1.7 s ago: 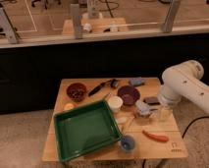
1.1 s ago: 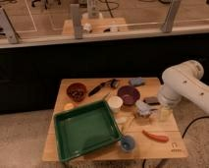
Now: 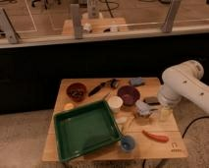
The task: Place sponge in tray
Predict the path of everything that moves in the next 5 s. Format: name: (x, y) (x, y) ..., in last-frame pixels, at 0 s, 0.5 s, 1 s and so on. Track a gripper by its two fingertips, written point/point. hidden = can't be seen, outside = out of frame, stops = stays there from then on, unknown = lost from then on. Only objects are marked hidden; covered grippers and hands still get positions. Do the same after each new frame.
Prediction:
robot's right gripper: (161, 121)/(155, 98) (161, 121)/(155, 98) (159, 112)/(154, 90) (157, 94)/(152, 75) (156, 92)/(151, 73) (153, 89)/(148, 71) (148, 88)/(142, 71) (143, 88)/(138, 72) (142, 88)/(136, 72) (143, 88)/(137, 73) (142, 89)/(135, 74)

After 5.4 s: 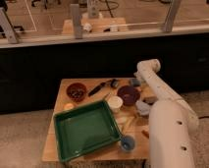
blue sponge: (137, 82) (136, 82) (136, 82) (135, 82) (138, 82) (146, 79) (146, 79) (145, 81) (141, 89) (139, 97) (137, 98)
robot's right gripper: (142, 90)/(134, 75) (142, 90)/(133, 76) (139, 88)/(133, 80) (136, 85)/(136, 84) (140, 83)/(140, 82) (149, 81)/(148, 80) (150, 82)/(149, 80) (148, 82)/(148, 81) (145, 92)/(145, 90) (143, 100)/(142, 99) (143, 101)/(142, 100)

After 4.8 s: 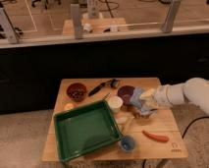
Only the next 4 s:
blue sponge: (138, 98) (136, 98) (122, 104) (110, 116) (103, 123) (99, 127) (95, 131) (93, 124) (91, 122)
robot's right gripper: (143, 101)/(142, 100) (141, 102)/(140, 101) (128, 107)/(127, 107) (117, 117)/(115, 117) (108, 128)/(107, 128) (101, 132)/(100, 133) (101, 132)/(100, 133) (98, 125)/(97, 126) (101, 122)/(94, 123)

